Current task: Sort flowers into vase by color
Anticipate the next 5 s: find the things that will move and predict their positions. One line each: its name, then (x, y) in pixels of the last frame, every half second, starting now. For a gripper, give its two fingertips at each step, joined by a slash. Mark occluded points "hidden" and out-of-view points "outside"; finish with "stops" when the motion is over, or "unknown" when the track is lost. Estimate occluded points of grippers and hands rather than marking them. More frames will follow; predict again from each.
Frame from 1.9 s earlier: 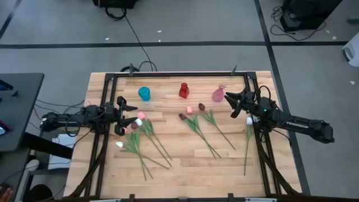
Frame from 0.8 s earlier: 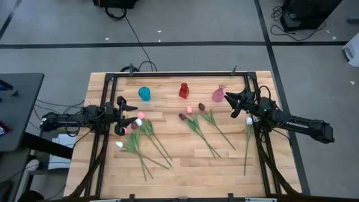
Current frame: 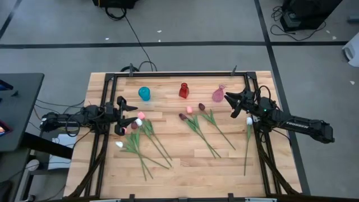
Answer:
dark red tulip: (215, 124) (215, 124) (215, 124) (215, 124) (215, 124) (215, 124) (215, 124) (214, 124) (212, 122) (206, 106) (208, 81)
robot's left gripper: (138, 109)/(137, 118) (138, 109)/(137, 118) (134, 105)/(134, 114) (133, 101)/(134, 111) (130, 99)/(129, 108) (134, 100)/(134, 108) (148, 107)/(150, 114) stops
robot's right gripper: (224, 96)/(226, 93) (224, 96)/(226, 93) (226, 93)/(228, 90) (224, 97)/(224, 94) (207, 107)/(209, 104) (207, 122)/(208, 119) (212, 124)/(214, 120) (214, 127)/(217, 123) (214, 126)/(214, 126) (206, 116)/(206, 115) (209, 82)/(209, 82)

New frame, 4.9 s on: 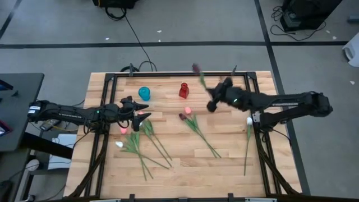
dark red tulip: (205, 85) (218, 62) (220, 69) (222, 76) (223, 82) (223, 81) stops
pink tulip: (199, 130) (199, 130) (199, 130) (199, 130) (199, 130) (199, 130) (199, 130) (197, 128) (192, 119) (180, 115) (175, 114)
dark red tulip: (197, 132) (197, 132) (197, 132) (197, 132) (197, 132) (197, 132) (197, 132) (197, 131) (197, 125) stops
robot's left gripper: (149, 106)/(151, 113) (149, 106)/(151, 113) (149, 106)/(151, 113) (149, 106)/(151, 113) (149, 106)/(151, 113) (149, 106)/(151, 113) (149, 105)/(151, 112) (148, 103)/(151, 110) (154, 109)/(155, 117) (174, 119)/(174, 128) (182, 116)/(182, 125)
robot's right gripper: (207, 88)/(207, 88) (218, 67)/(218, 67) (219, 69)/(219, 69) (221, 83)/(222, 82) (220, 91)/(225, 86) (216, 117)/(219, 111) (202, 133)/(205, 128) (198, 131)/(199, 129) (197, 120)/(197, 120) (179, 118)/(179, 117) (177, 117)/(177, 116)

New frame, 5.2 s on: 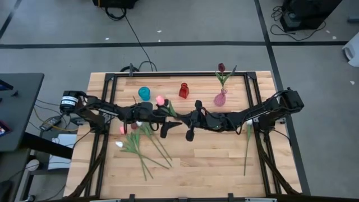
pink tulip: (175, 114) (176, 114) (175, 102) (174, 86) (173, 69) (175, 72) (176, 73) (178, 69) stops
dark red tulip: (197, 122) (197, 122) (197, 122) (197, 122) (197, 122) (197, 122) (197, 122) (197, 122) (197, 122) (197, 119) (197, 111)
robot's left gripper: (182, 116)/(182, 123) (183, 118)/(183, 120) (181, 111)/(181, 111) (180, 88)/(181, 89) (178, 73)/(178, 73) (181, 79)/(182, 80) (179, 81)/(180, 85) (169, 84)/(170, 89) (166, 93)/(167, 99) (167, 102)/(168, 108) (168, 102)/(169, 108)
robot's right gripper: (177, 117)/(177, 116) (177, 117)/(178, 117) (185, 116)/(186, 111) (198, 115)/(201, 110) (199, 117)/(202, 112) (199, 120)/(201, 115) (197, 123)/(199, 118) (199, 126)/(200, 121) (200, 126)/(201, 123) (200, 122)/(200, 122) (201, 111)/(201, 111)

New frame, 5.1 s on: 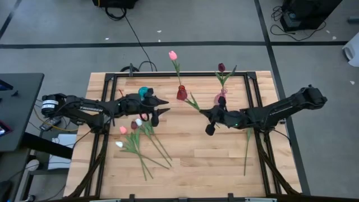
dark red tulip: (197, 109) (195, 108) (193, 106) (193, 104) (195, 103) (196, 104) (197, 104) (206, 100) (222, 96) (232, 87) (233, 84)
robot's left gripper: (169, 103)/(171, 109) (186, 111)/(187, 117) (194, 111)/(194, 117) (195, 113)/(195, 113) (193, 114)/(193, 114) (192, 116)/(192, 116) (191, 111)/(191, 113) (183, 105)/(183, 108) (168, 100)/(169, 103) (167, 98)/(168, 101) (167, 97)/(168, 100)
robot's right gripper: (200, 110)/(200, 110) (194, 112)/(194, 112) (192, 110)/(192, 110) (192, 110)/(192, 110) (192, 113)/(194, 109) (191, 109)/(192, 107) (193, 106)/(193, 106) (201, 105)/(202, 104) (222, 96)/(223, 96) (228, 86)/(229, 85) (231, 82)/(231, 82)

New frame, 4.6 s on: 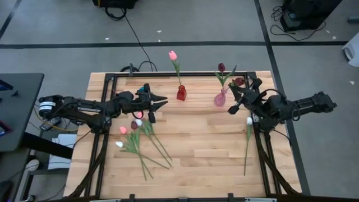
dark red tulip: (234, 85) (233, 84) (231, 83) (226, 88) stops
white tulip: (248, 140) (248, 140) (248, 140) (248, 140) (248, 140) (248, 140) (248, 140) (248, 140) (247, 141) (240, 142) (221, 139)
robot's left gripper: (167, 98)/(168, 101) (167, 96)/(168, 99) (167, 96)/(168, 99) (167, 98)/(168, 101) (167, 97)/(168, 101) (167, 98)/(168, 102) (167, 100)/(168, 104) (167, 101)/(168, 104) (167, 101)/(167, 104) (167, 101)/(167, 104) (167, 111)/(166, 115)
robot's right gripper: (229, 84)/(229, 84) (230, 83)/(231, 82) (226, 85)/(228, 84) (224, 93)/(228, 89) (239, 121)/(243, 119) (235, 137)/(239, 134) (240, 147)/(245, 146) (247, 146)/(251, 145) (246, 145)/(250, 144) (246, 148)/(246, 148) (219, 147)/(219, 147)

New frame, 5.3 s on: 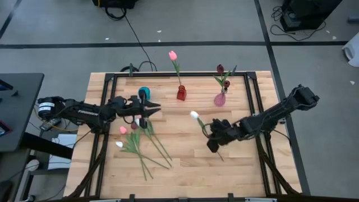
white tulip: (206, 132) (192, 119) (178, 106) (174, 95) (162, 98) (160, 95) (153, 88) (141, 80) (137, 77) (135, 81) (133, 85)
robot's left gripper: (161, 105)/(161, 108) (155, 101)/(155, 104) (154, 102)/(155, 106) (160, 104)/(161, 107) (167, 102)/(168, 105) (168, 104)/(168, 104) (162, 97)/(162, 98) (145, 84)/(145, 84) (141, 82)/(141, 82) (141, 85)/(141, 85) (139, 84)/(140, 86)
robot's right gripper: (207, 136)/(208, 136) (189, 122)/(189, 121) (179, 111)/(179, 111) (173, 102)/(173, 101) (164, 103)/(164, 103) (164, 104)/(164, 103) (172, 108)/(173, 103) (180, 107)/(181, 103) stops

